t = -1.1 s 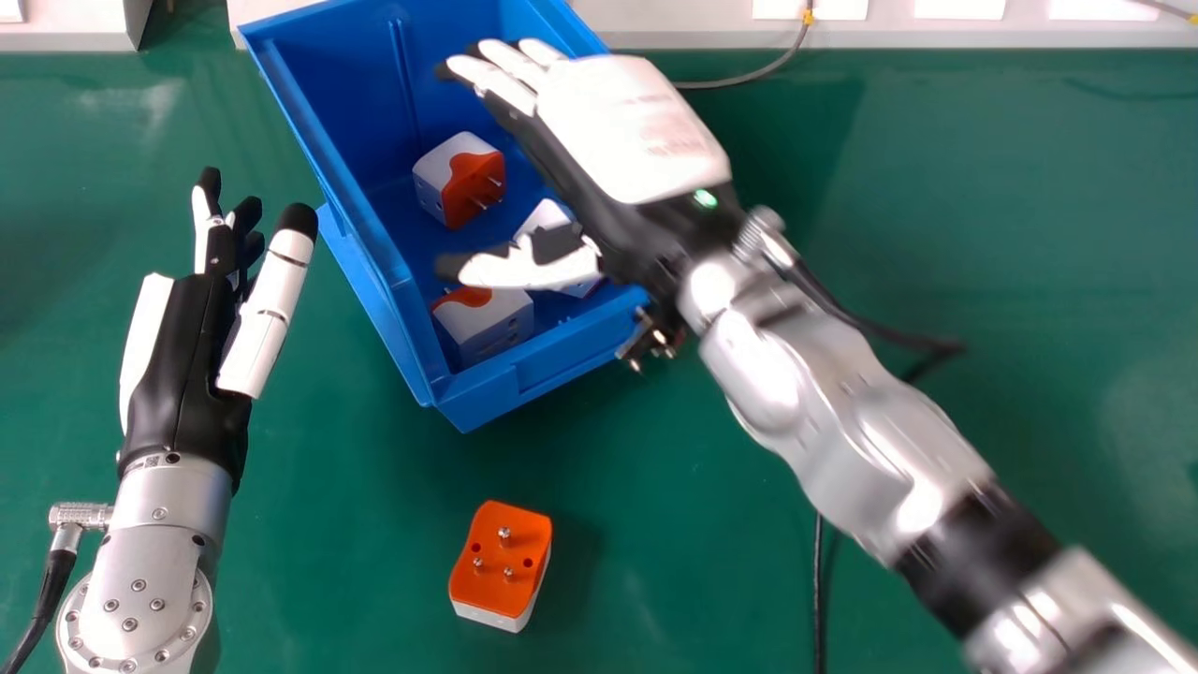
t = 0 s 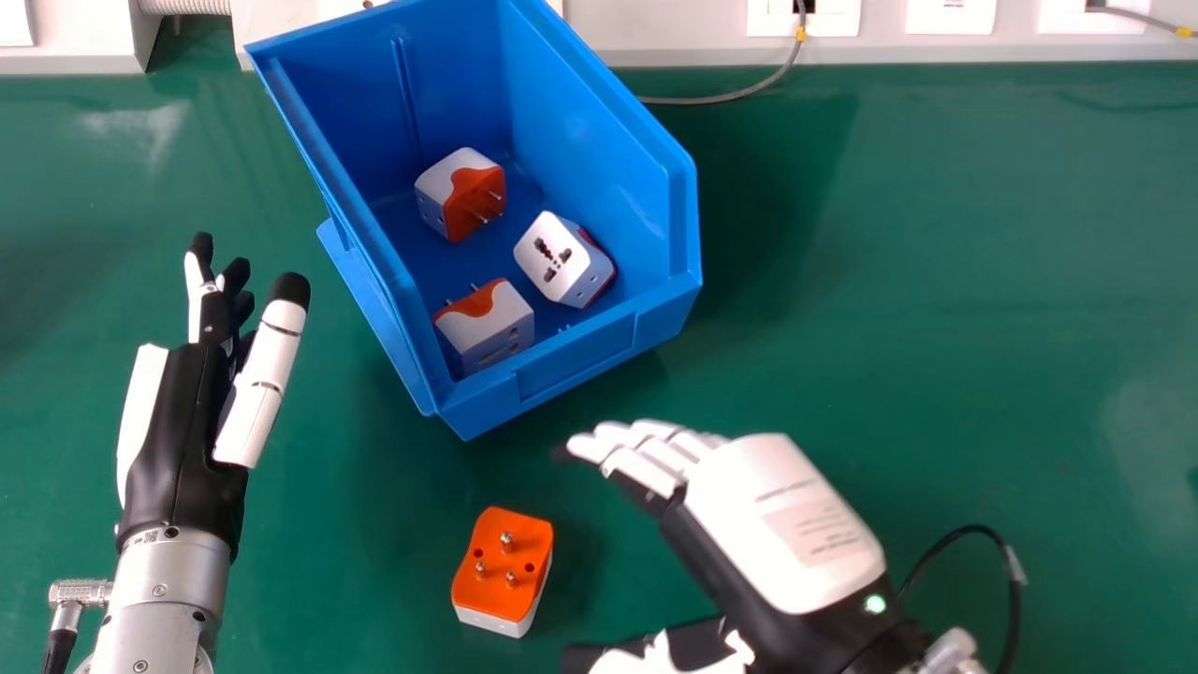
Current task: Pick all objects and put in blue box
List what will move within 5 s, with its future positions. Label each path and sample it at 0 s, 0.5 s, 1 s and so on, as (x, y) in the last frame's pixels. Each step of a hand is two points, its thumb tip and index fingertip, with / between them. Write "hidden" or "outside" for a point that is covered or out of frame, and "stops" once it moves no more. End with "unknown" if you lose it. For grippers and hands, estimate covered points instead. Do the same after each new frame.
orange and white plug adapter: (502, 569) (503, 567) (504, 565) (504, 565) (504, 565) (504, 565) (499, 552) (503, 532) (520, 532) (516, 561) (550, 582)
left robot hand: (292, 281)/(240, 264) (292, 279)/(240, 262) (292, 277)/(240, 260) (296, 277)/(243, 258) (296, 271)/(243, 251) (301, 260)/(251, 240) (302, 259)/(251, 238) (303, 250)/(252, 230) (303, 241)/(251, 221) stops
right robot hand: (567, 659)/(558, 453) (534, 667)/(542, 468) (502, 672)/(526, 483) (498, 670)/(528, 449) (505, 672)/(504, 468) (490, 657)/(505, 462) (485, 638)/(499, 462) (488, 599)/(501, 470) (492, 608)/(495, 485) (497, 644)/(486, 511) (529, 669)/(518, 531)

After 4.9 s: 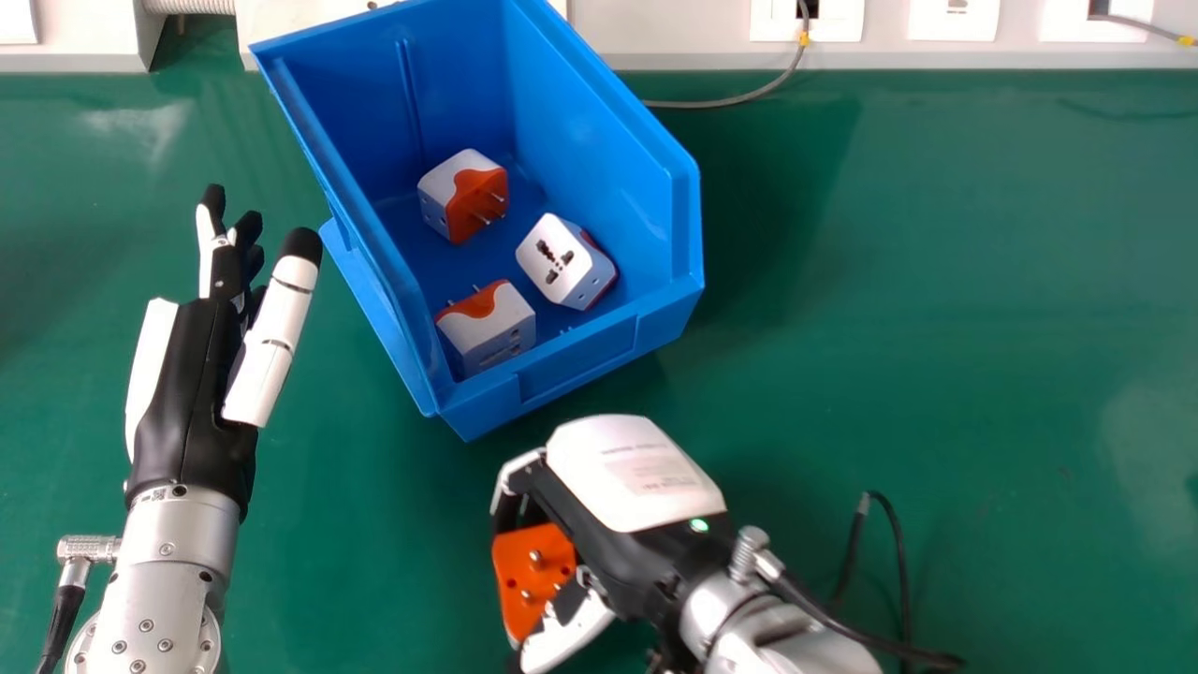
orange and white plug adapter: (535, 582) (608, 578) (583, 454) (502, 262) (450, 161) (466, 213) (482, 239) (444, 233) (398, 239) stops
orange and white plug adapter: (459, 193) (459, 193) (459, 193) (459, 193) (459, 193) (459, 193) (456, 185) (453, 177) (450, 167) stops
left robot hand: (305, 236)/(253, 217) (305, 236)/(255, 217) (304, 236)/(253, 219) (302, 237)/(251, 221) (300, 245)/(249, 227) (293, 264)/(240, 243) (292, 277)/(238, 256) stops
right robot hand: (515, 668)/(505, 534) (586, 670)/(567, 522) (556, 547)/(542, 390) (474, 353)/(458, 195) (431, 243)/(404, 106) (452, 292)/(420, 174) (466, 318)/(437, 204) (456, 308)/(419, 143) (454, 307)/(411, 105) (440, 258)/(410, 38) (528, 248)/(551, 4)

